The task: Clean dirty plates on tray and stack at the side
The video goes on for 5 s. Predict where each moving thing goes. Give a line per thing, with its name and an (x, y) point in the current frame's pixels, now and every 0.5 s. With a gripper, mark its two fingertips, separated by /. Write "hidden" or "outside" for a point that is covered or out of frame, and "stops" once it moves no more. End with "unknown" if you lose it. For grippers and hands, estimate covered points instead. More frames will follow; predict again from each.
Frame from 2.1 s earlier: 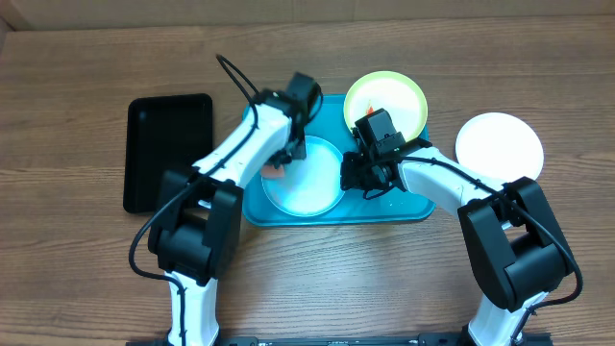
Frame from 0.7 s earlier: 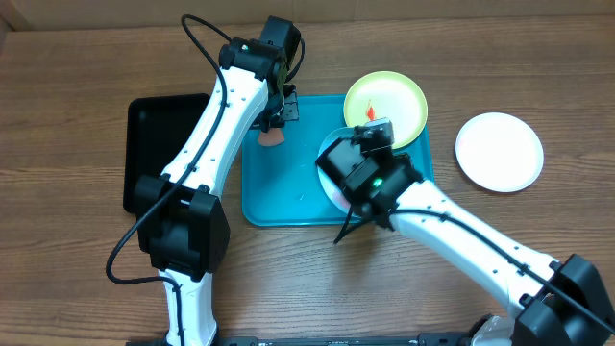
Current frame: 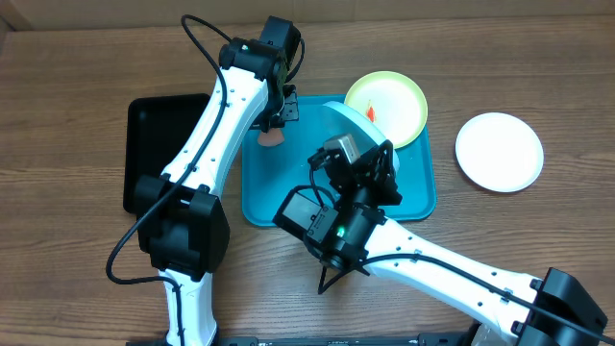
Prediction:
light blue plate: (360, 142) (350, 158) (364, 152) (480, 119) (491, 135) (501, 150) (496, 147) (491, 144) (486, 140) stops
yellow plate: (385, 110) (385, 110) (385, 110) (385, 110) (385, 110) (385, 110) (385, 110) (385, 110) (385, 110) (386, 112) (377, 131)
robot's right gripper: (393, 146)/(393, 146) (388, 159)/(388, 159) (417, 156)/(417, 156) (522, 152)/(522, 152) (551, 168)/(551, 168) (537, 174)/(539, 176) (494, 147)/(508, 159) (462, 128)/(478, 138) (414, 128)/(426, 134) (411, 138)/(423, 145) (400, 164)/(411, 167)

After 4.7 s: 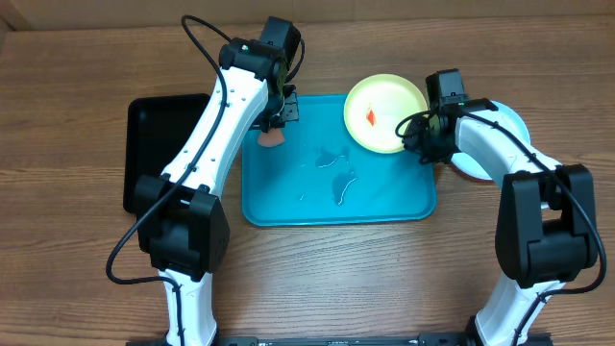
pink sponge: (272, 134) (272, 134) (272, 134) (272, 133) (273, 132) (284, 137) (305, 152) (309, 162) (307, 167) (312, 171) (302, 167)
yellow plate: (386, 113) (371, 143) (332, 162) (332, 161) (332, 161) (330, 160) (325, 159) stops
robot's left gripper: (273, 122)/(274, 122) (273, 122)/(274, 122) (273, 122)/(274, 122) (273, 122)/(274, 122) (274, 119)/(275, 119) (279, 120)/(279, 120) (317, 144)/(317, 144) (313, 147)/(313, 147) (306, 156)/(306, 156) (316, 160)/(316, 160) (293, 154)/(294, 154)
robot's right gripper: (410, 146)/(420, 151) (388, 177)/(399, 180) (343, 200)/(361, 200) (355, 166)/(379, 161) (363, 155)/(382, 153) (370, 159)/(370, 159) (364, 168)/(364, 168) stops

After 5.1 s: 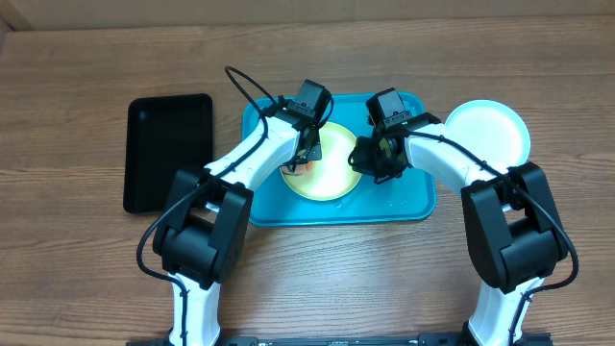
pink sponge: (299, 166) (330, 178) (313, 164) (312, 170) (310, 172) (301, 170) (311, 170) (300, 171) (313, 165) (301, 171) (327, 174)
robot's left gripper: (296, 155)/(297, 155) (333, 165)/(334, 165) (312, 152)/(312, 152) (321, 167)/(321, 167) (299, 160)/(299, 160) (302, 160)/(302, 160) (311, 156)/(311, 156) (315, 169)/(315, 169) (323, 156)/(323, 156) (304, 165)/(304, 165) (332, 163)/(333, 163)

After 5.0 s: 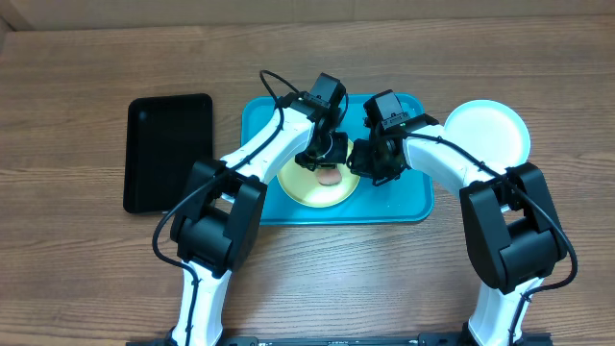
pink sponge: (329, 174) (306, 174) (313, 168) (299, 157) (284, 147) (275, 141) stops
yellow plate: (318, 167) (318, 167) (318, 167) (317, 167) (339, 166) (372, 163) (373, 156) (365, 148) (362, 143) (421, 124) (503, 117)
robot's left gripper: (330, 162)/(330, 162) (301, 164)/(301, 164) (328, 158)/(328, 158) (289, 149)/(289, 149) (280, 127)/(280, 127) stops
robot's right gripper: (360, 171)/(360, 172) (359, 172)/(359, 172) (359, 172)/(360, 172) (359, 172)/(359, 172) (366, 180)/(366, 180) (413, 172)/(413, 172) (422, 158)/(422, 158) (401, 145)/(401, 145) (400, 150)/(400, 150) (461, 144)/(461, 144) (542, 153)/(542, 153)

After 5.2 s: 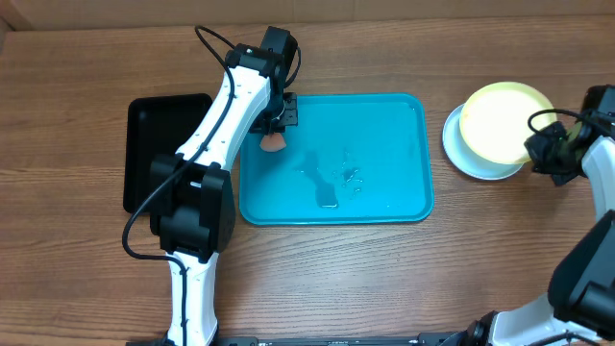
pink sponge: (273, 140) (252, 128) (226, 125) (193, 140) (177, 158) (181, 172) (179, 170) stops
yellow plate: (508, 123) (495, 133) (486, 139) stops
robot's left gripper: (276, 129)/(276, 129) (273, 130)/(273, 130) (214, 109)/(214, 109) (199, 143)/(199, 143) (176, 161)/(177, 161) (156, 170)/(199, 158) (119, 117)/(171, 101) (104, 112)/(159, 93) stops
robot's right gripper: (533, 159)/(533, 159) (498, 148)/(522, 175) (496, 118)/(532, 150) (442, 116)/(485, 136) (440, 118)/(483, 136) (440, 118)/(483, 136) (440, 124)/(484, 141) (472, 120)/(527, 134) (478, 124)/(534, 137) (470, 95)/(529, 99) (443, 173)/(495, 163)

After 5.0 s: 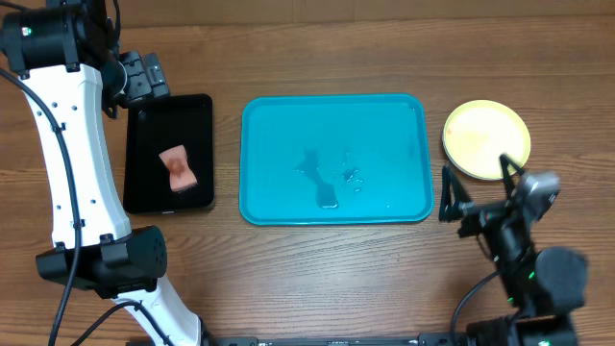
robot's left gripper: (104, 112)/(159, 93) (103, 112)/(159, 93) (103, 112)/(159, 93) (103, 112)/(159, 93) (102, 89)/(162, 74) (96, 82)/(167, 67) (140, 174)/(199, 168) (153, 197)/(208, 195) (162, 204)/(215, 203) stops
robot's right gripper: (445, 168)/(498, 158) (430, 198)/(478, 187) (427, 201)/(474, 192) stops

